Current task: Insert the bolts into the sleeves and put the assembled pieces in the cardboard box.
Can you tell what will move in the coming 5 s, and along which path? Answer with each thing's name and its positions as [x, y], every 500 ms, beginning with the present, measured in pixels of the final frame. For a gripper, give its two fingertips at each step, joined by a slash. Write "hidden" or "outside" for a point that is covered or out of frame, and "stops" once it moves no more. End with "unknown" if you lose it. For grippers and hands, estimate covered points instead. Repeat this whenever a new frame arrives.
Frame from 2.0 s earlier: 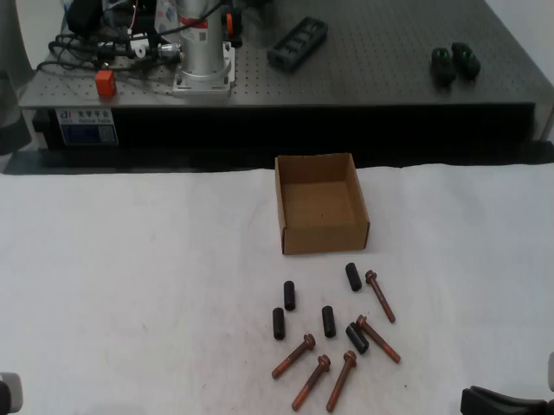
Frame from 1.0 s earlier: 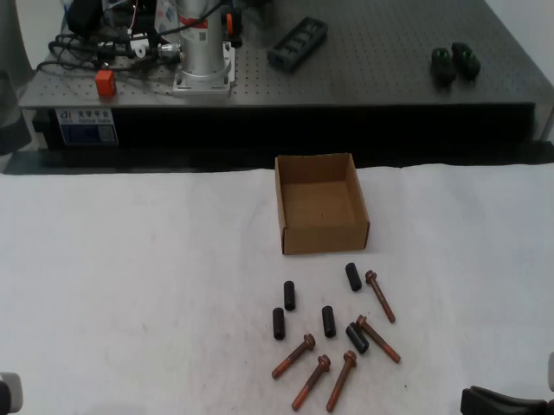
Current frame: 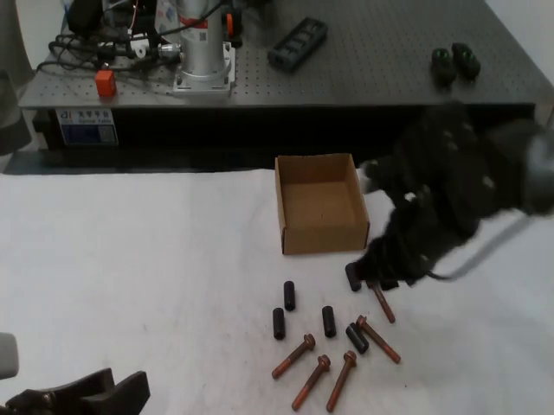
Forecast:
black sleeve: [353, 277] [353, 277] [353, 277] [353, 277] [353, 277] [354, 277] [355, 250] [370, 189] [397, 197] [388, 301] [324, 291]
copper-coloured bolt: [312, 382] [312, 382] [312, 382] [312, 382] [312, 382] [312, 382] [312, 382] [312, 382] [310, 377] [307, 211] [316, 188]
left gripper: [109, 376]/[145, 383] [128, 374]/[162, 383] [195, 353]/[222, 368] [237, 352]/[266, 358] [248, 359]/[278, 362] [252, 366]/[282, 366] [273, 361]/[300, 369] [300, 375]/[319, 387] [307, 375]/[318, 383] [307, 196]/[316, 201] [316, 165]/[325, 170]
right gripper: [367, 282]/[390, 284] [364, 269]/[383, 272] [364, 251]/[387, 250] [346, 267]/[368, 260] [347, 285]/[367, 276] [349, 285]/[362, 279] [349, 258]/[362, 252] [363, 194]/[377, 190] [390, 203]/[403, 198] [382, 306]/[393, 299] [316, 296]/[326, 290]

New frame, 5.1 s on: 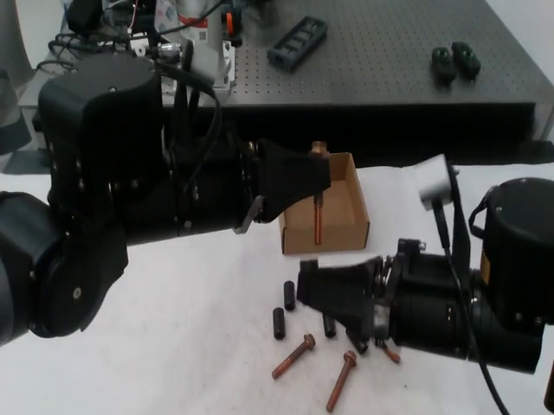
black sleeve: [309, 283] [313, 260] [318, 231] [351, 183] [337, 164] [332, 206] [333, 207] [333, 208] [333, 208] [333, 208] hidden
copper-coloured bolt: [319, 193] [317, 186] [320, 197] [351, 193] [337, 167] [333, 208] [334, 209] [334, 210] [334, 210] [334, 210] hidden
copper-coloured bolt: [294, 356] [294, 356] [294, 356] [294, 356] [294, 356] [294, 356] [294, 354] [293, 351] [273, 324] [229, 269] [213, 273]
left gripper: [319, 169]/[327, 174] [316, 161]/[325, 166] [319, 173]/[328, 179] [304, 200]/[321, 208] [254, 264]/[277, 281] [255, 314]/[275, 329] [268, 328]/[284, 340] [280, 341]/[292, 351] [269, 322]/[279, 329] [226, 263]/[238, 269] [210, 266]/[222, 273]
right gripper: [300, 288]/[311, 282] [304, 265]/[314, 259] [307, 238]/[319, 231] [342, 186]/[353, 180] [331, 169]/[343, 165] [336, 214]/[350, 211] [383, 226]/[405, 226] [429, 238]/[460, 241] [429, 270]/[461, 273] [361, 323]/[385, 321] [313, 324]/[337, 317]

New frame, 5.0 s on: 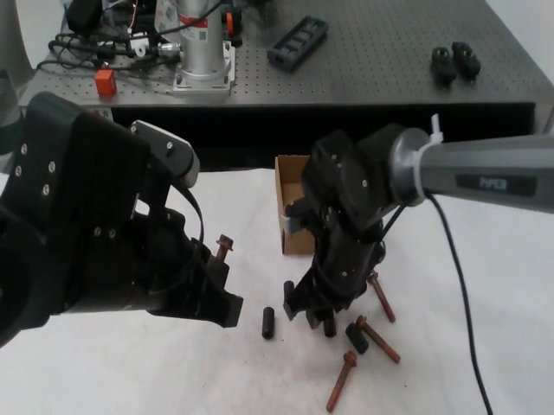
copper-coloured bolt: [213, 273] [216, 274] [253, 235] [307, 174] [320, 170] [324, 165] [330, 191] [341, 194] [325, 197] [322, 202] [323, 207]
black sleeve: [329, 322] [328, 324] [339, 309] [348, 273] [321, 252] [320, 225] [329, 197] [341, 185] [324, 190] [321, 197] [321, 204]
left gripper: [210, 266]/[222, 273] [213, 266]/[226, 273] [251, 226]/[262, 233] [306, 164]/[316, 169] [319, 158]/[330, 163] [323, 153]/[333, 158] [321, 156]/[337, 164] [298, 211]/[321, 217] [265, 293]/[289, 298] [255, 316]/[275, 320] [252, 325]/[267, 326]
right gripper: [313, 324]/[337, 317] [318, 334]/[335, 327] [332, 315]/[344, 309] [341, 276]/[351, 270] [310, 254]/[321, 248] [309, 228]/[321, 222] [319, 201]/[330, 195] [332, 187]/[343, 182] [317, 195]/[330, 191] [330, 169]/[349, 164] [350, 133]/[376, 127]

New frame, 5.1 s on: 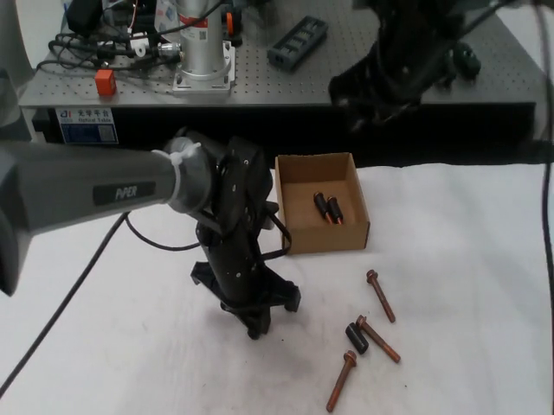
black sleeve: [257, 324] [241, 229] [222, 258] [241, 273] [288, 278] [308, 272] [309, 281] [310, 269] [311, 212] [313, 146] [323, 141]
copper-coloured bolt: [382, 295] [382, 295] [380, 290] [369, 258] [343, 196] [331, 178] [319, 198] [317, 195] [316, 169] [314, 138] [322, 149]
left gripper: [251, 327]/[265, 328] [235, 229]/[250, 232] [218, 250]/[233, 256] [239, 265]/[253, 271] [287, 269]/[298, 276] [307, 263]/[317, 270] [308, 269]/[318, 277] [309, 258]/[319, 265] [309, 205]/[319, 211] [308, 142]/[320, 147] [317, 139]/[331, 142]
right gripper: [354, 126]/[381, 120] [373, 269]/[400, 259] [368, 291]/[385, 283] [361, 250]/[374, 244] [338, 179]/[351, 174] [328, 157]/[340, 153] [313, 177]/[325, 172] [310, 175]/[323, 169] [358, 201]/[369, 195] [417, 236]/[427, 228] [442, 307]/[453, 300]

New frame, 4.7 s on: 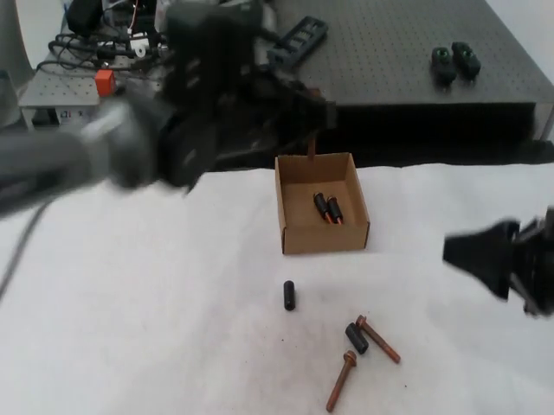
black sleeve: [335, 208] [337, 208] [341, 208] [348, 207] stops
copper-coloured bolt: [336, 211] [338, 211] [341, 210] [348, 210] stops
copper-coloured bolt: [323, 208] [325, 208] [329, 207] [335, 207] stops
black sleeve: [321, 205] [324, 204] [329, 203] [335, 203] stops
black sleeve: [313, 115] [316, 162] [301, 206] [289, 214] [294, 213] [302, 211] hidden hidden hidden hidden hidden
copper-coloured bolt: [313, 124] [315, 168] [301, 209] [289, 215] [294, 214] [302, 214] hidden hidden hidden hidden hidden
copper-coloured bolt: [378, 339] [378, 339] [378, 339] [378, 339] [381, 332] [404, 291] [403, 249] [401, 208] [390, 151] [373, 152] [372, 160]
black sleeve: [289, 296] [289, 296] [289, 296] [289, 296] [289, 296] [290, 295] [299, 277] [308, 260] [345, 246] [362, 230] [361, 221]
left gripper: [308, 112]/[320, 117] [311, 155]/[327, 159] [296, 191]/[319, 195] [272, 131]/[297, 138] [254, 181]/[278, 188] [270, 264]/[296, 274] [285, 258]/[306, 266] [299, 251]/[315, 258] [342, 242]/[353, 248] [359, 227]/[370, 234] [358, 220]/[368, 226]
right gripper: [445, 252]/[454, 244] [430, 314]/[444, 309] [403, 330]/[424, 328] [371, 350]/[390, 343] [373, 333]/[385, 326] [396, 287]/[409, 281] [395, 241]/[407, 236] [394, 196]/[405, 191] [384, 132]/[396, 128] [367, 128]/[380, 124] [366, 136]/[379, 132]

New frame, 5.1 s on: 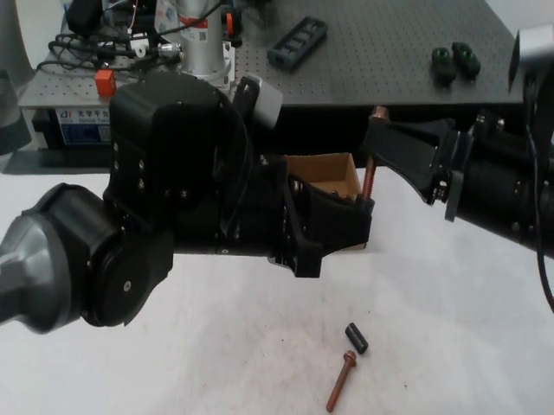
copper-coloured bolt: [372, 161] [347, 161] [324, 164] [313, 184] [311, 209] [313, 213] [313, 213] [313, 213] hidden hidden hidden
black sleeve: [361, 220] [343, 184] [325, 159] [314, 180] [312, 206] [313, 210] [313, 210] [313, 210] hidden hidden hidden
black sleeve: [357, 338] [357, 338] [357, 338] [357, 338] [357, 338] [357, 338] [360, 336] [389, 306] [448, 239] [427, 283] [406, 327]
copper-coloured bolt: [342, 380] [342, 380] [342, 380] [342, 380] [342, 380] [342, 380] [342, 380] [342, 380] [342, 380] [349, 304] [356, 228]
left gripper: [357, 219]/[368, 226] [338, 182]/[349, 188] [320, 157]/[332, 162] [308, 181]/[321, 184] [294, 190]/[310, 194] [256, 177]/[276, 182] [258, 255]/[275, 261] [293, 328]/[310, 336] [332, 382]/[350, 390] [342, 300]/[357, 307] [352, 217]/[365, 223]
right gripper: [366, 137]/[379, 133] [385, 154]/[397, 147] [405, 196]/[415, 187] [419, 319]/[430, 312] [392, 345]/[411, 338] [358, 340]/[379, 333] [358, 345]/[374, 334] [384, 317]/[397, 310] [441, 251]/[455, 245] [420, 294]/[433, 288] [399, 337]/[410, 330]

